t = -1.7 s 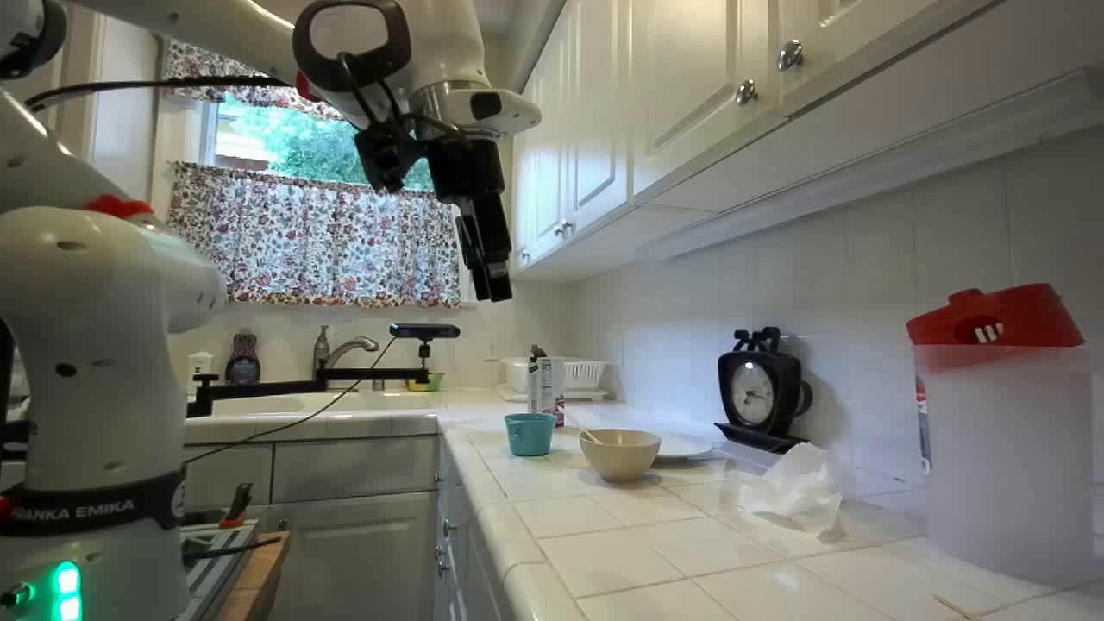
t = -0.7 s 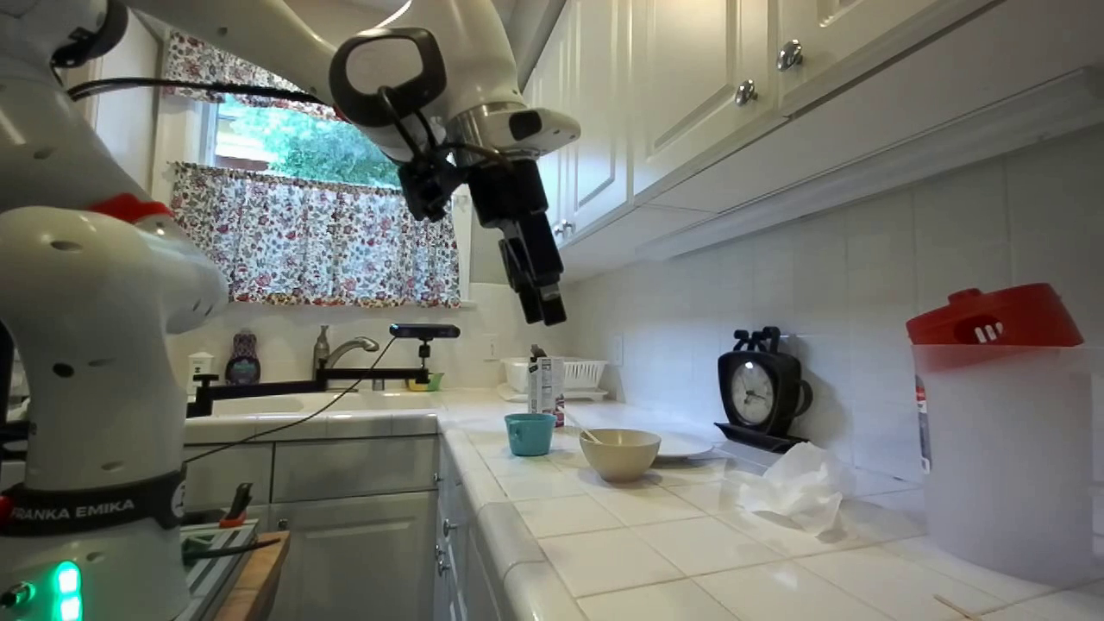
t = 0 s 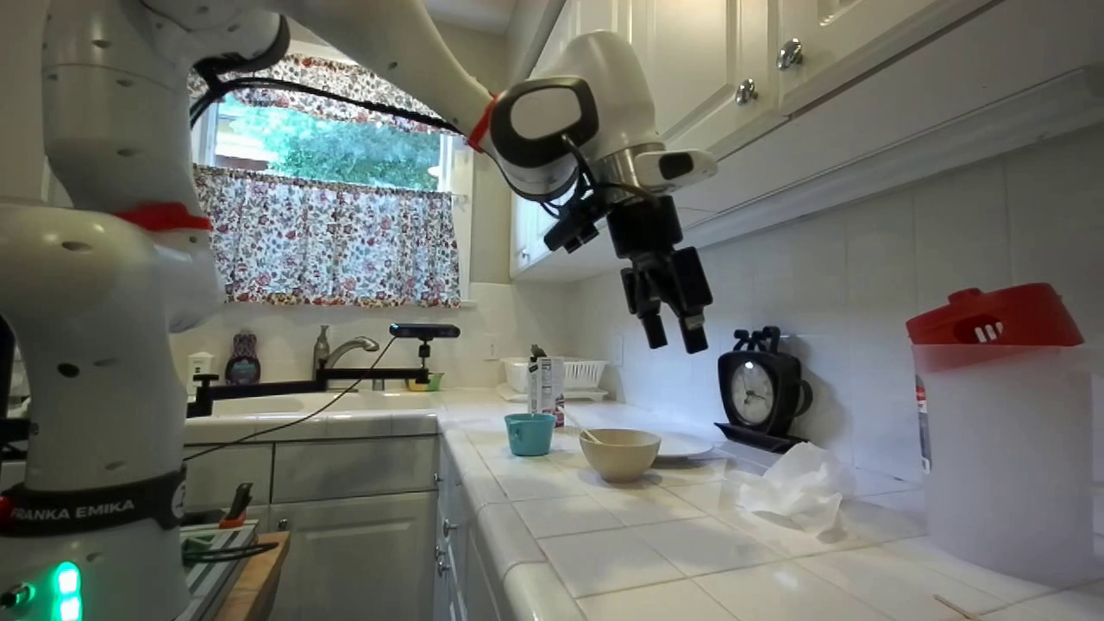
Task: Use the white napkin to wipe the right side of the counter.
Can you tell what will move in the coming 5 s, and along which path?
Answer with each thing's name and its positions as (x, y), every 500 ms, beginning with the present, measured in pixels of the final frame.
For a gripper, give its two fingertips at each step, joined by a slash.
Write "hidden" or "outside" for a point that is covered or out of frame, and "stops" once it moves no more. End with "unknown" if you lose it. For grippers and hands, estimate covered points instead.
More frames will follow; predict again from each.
white napkin: (795, 488) (795, 488) (795, 488) (795, 488) (795, 488) (795, 488) (795, 488) (790, 486) (784, 483) (774, 484) (758, 494)
gripper: (699, 351)/(662, 349) (755, 362)/(714, 350) (761, 368)/(720, 355) (813, 409)/(764, 393) (810, 441)/(762, 421) (827, 464)/(777, 440) (826, 484)/(777, 456) (820, 497)/(775, 469) (807, 501)/(789, 490) (782, 501)/(782, 501) (768, 500)/(767, 500)

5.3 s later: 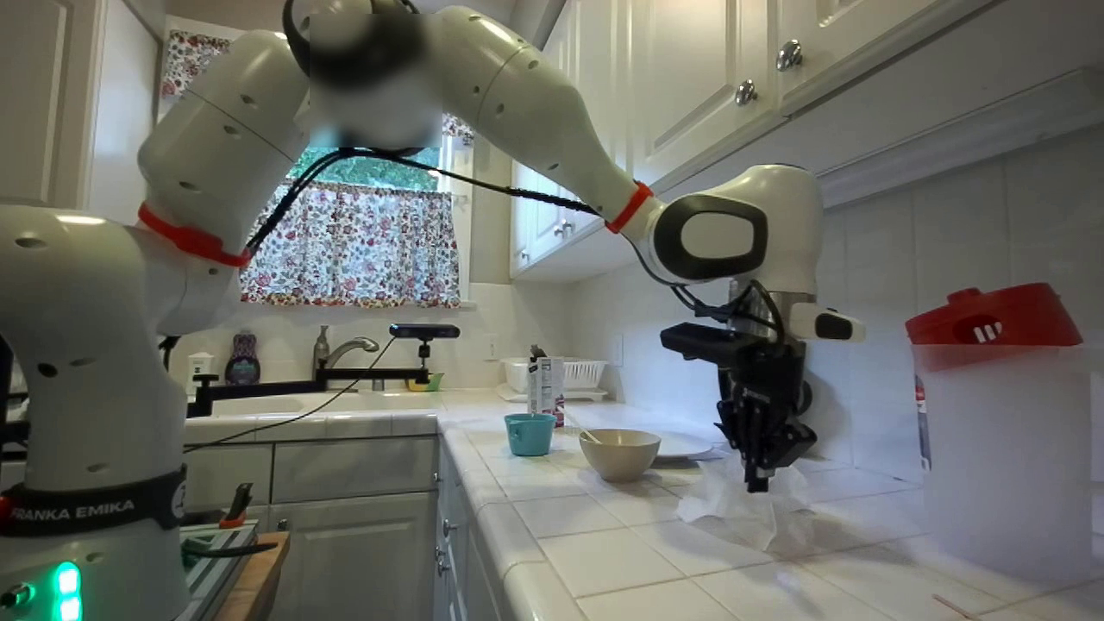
white napkin: (747, 500) (763, 541) (779, 582) (788, 587) (775, 570) (750, 574) (794, 594) (802, 569) (746, 566) (763, 557) (780, 549)
gripper: (757, 498)/(756, 497) (759, 533)/(759, 533) (773, 608)/(773, 607) outside (783, 590)/(782, 590) (743, 610)/(742, 610) outside (821, 589)/(820, 589) (757, 603)/(757, 603) outside (787, 551)/(787, 551)

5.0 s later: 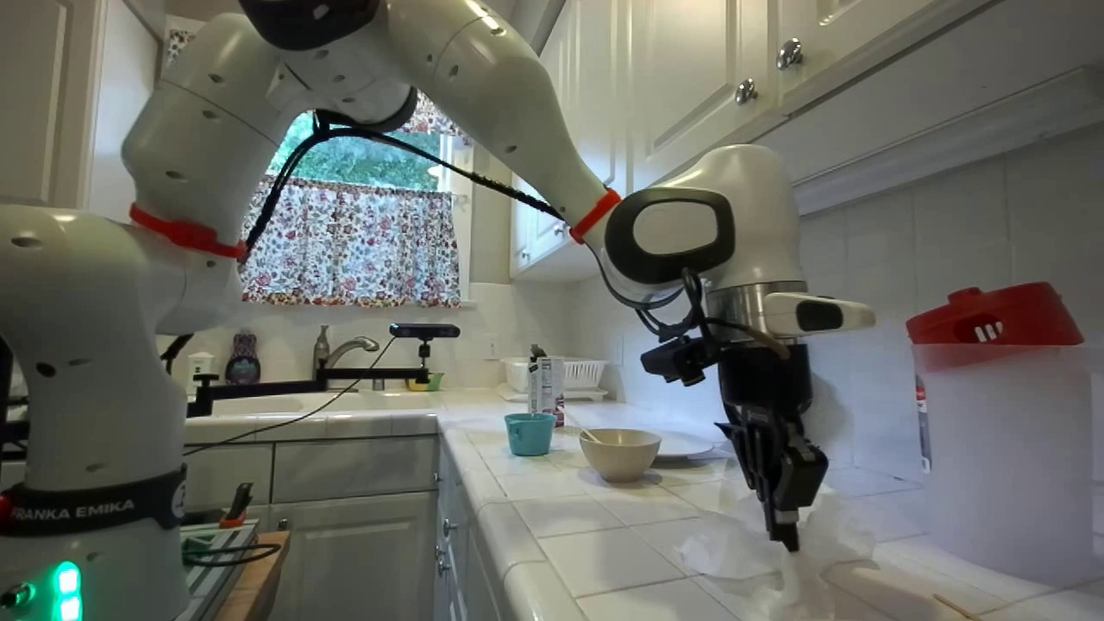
white napkin: (780, 549) (791, 564) (801, 579) (796, 561) (780, 521) (790, 459) (764, 437) (750, 456) stops
gripper: (787, 551)/(787, 551) (744, 581)/(744, 580) (802, 603)/(802, 603) (818, 584)/(818, 583) (788, 514)/(787, 514) (791, 433)/(791, 433) (760, 417)/(760, 417) (748, 445)/(747, 445) (745, 454)/(744, 454) (758, 460)/(747, 456) (762, 438)/(720, 428)

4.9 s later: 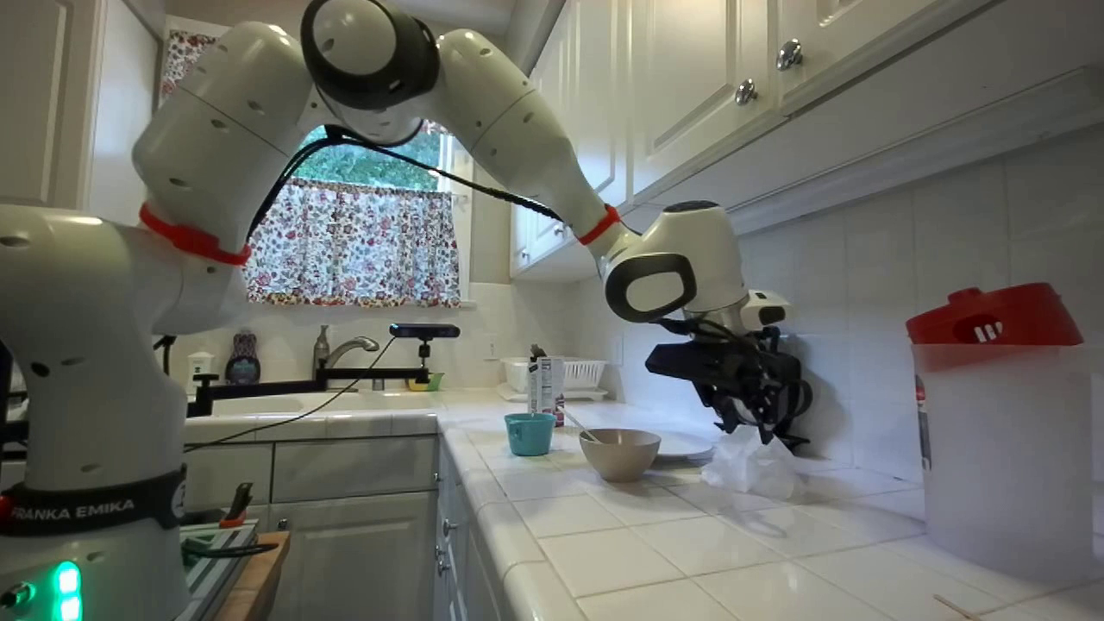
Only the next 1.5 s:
gripper: (766, 441)/(733, 433) (737, 421)/(684, 413) (659, 358)/(613, 354) (654, 366)/(609, 360)

